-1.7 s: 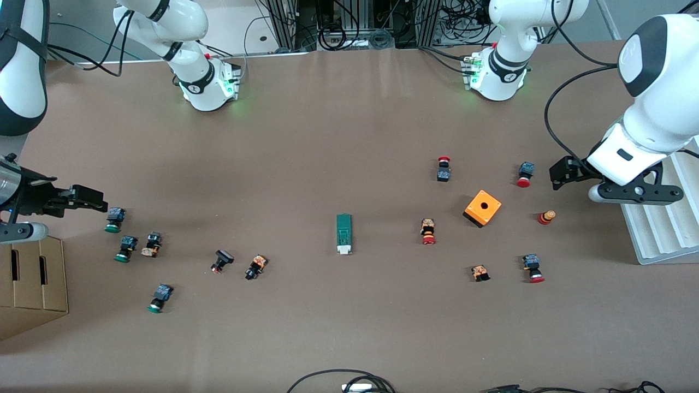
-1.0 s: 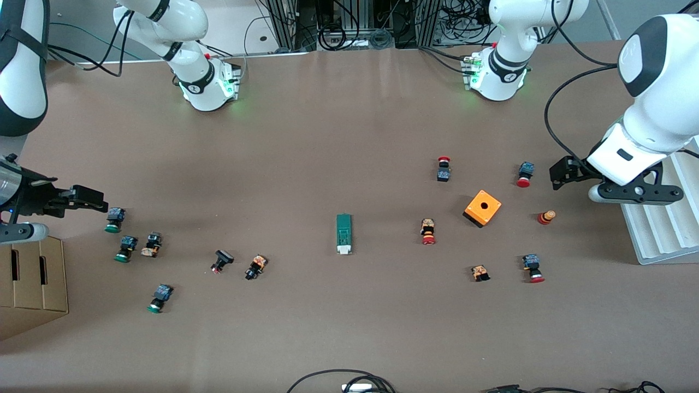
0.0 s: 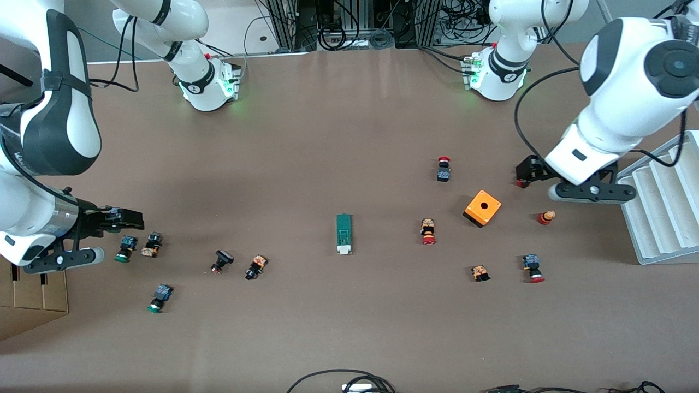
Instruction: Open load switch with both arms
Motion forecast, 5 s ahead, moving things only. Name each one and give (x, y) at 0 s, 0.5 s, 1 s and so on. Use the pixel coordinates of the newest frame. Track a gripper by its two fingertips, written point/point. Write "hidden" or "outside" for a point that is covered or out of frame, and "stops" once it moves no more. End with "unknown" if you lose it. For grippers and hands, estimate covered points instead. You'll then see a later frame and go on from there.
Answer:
robot's left gripper: (523, 185)/(566, 187) (483, 178)/(525, 176) (427, 175)/(466, 169) (384, 177)/(420, 168) (354, 189)/(388, 179) (337, 199)/(369, 189) (326, 206)/(356, 199) (326, 220)/(355, 216) (330, 226)/(356, 224) (333, 230)/(355, 228) (335, 232)/(353, 230)
robot's right gripper: (104, 233)/(141, 226) (109, 233)/(146, 227) (114, 234)/(152, 227) (110, 236)/(149, 230) (114, 239)/(151, 232) (130, 245)/(167, 236) (130, 248)/(167, 240) (140, 250)/(177, 241) (159, 257)/(194, 247) (204, 257)/(238, 241) (227, 267)/(254, 242)

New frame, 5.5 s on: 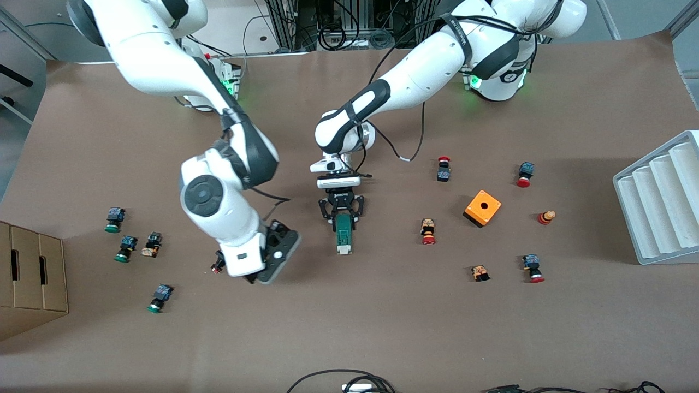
robot's right gripper: (265, 276)/(285, 247) (287, 282)/(304, 253) (308, 279)/(322, 251) (321, 271)/(332, 243) (329, 265)/(337, 239) (333, 263)/(340, 236) (339, 264)/(347, 238) stops

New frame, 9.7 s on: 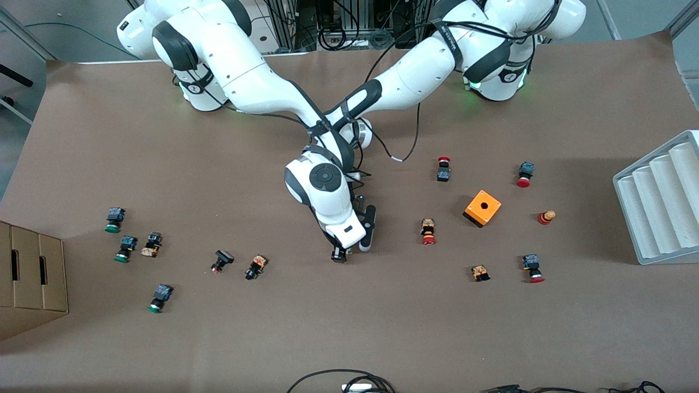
robot's right gripper: (344, 260)/(347, 245) (344, 259)/(347, 245) (343, 257)/(346, 243) (343, 256)/(345, 242) (343, 256)/(345, 242) (343, 255)/(345, 243) (342, 254)/(344, 242) (341, 253)/(343, 241) (340, 250)/(343, 238) (340, 248)/(343, 236) (339, 243)/(341, 231)

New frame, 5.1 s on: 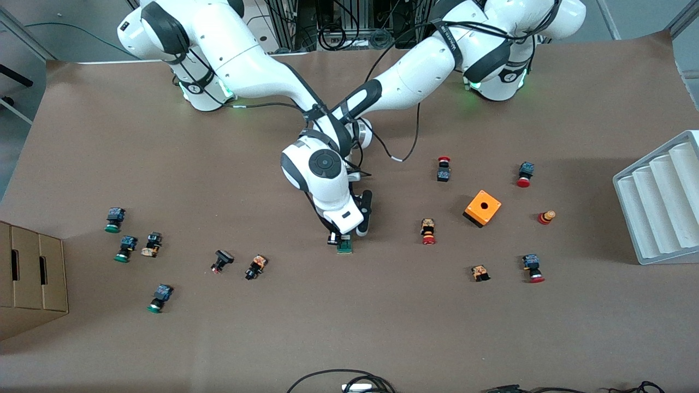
robot's right gripper: (339, 242)/(341, 231) (338, 240)/(340, 229) (337, 238)/(339, 227) (338, 238)/(340, 227) (338, 236)/(340, 226) (338, 232)/(340, 222) (338, 232)/(340, 222) (338, 231)/(340, 222) stops

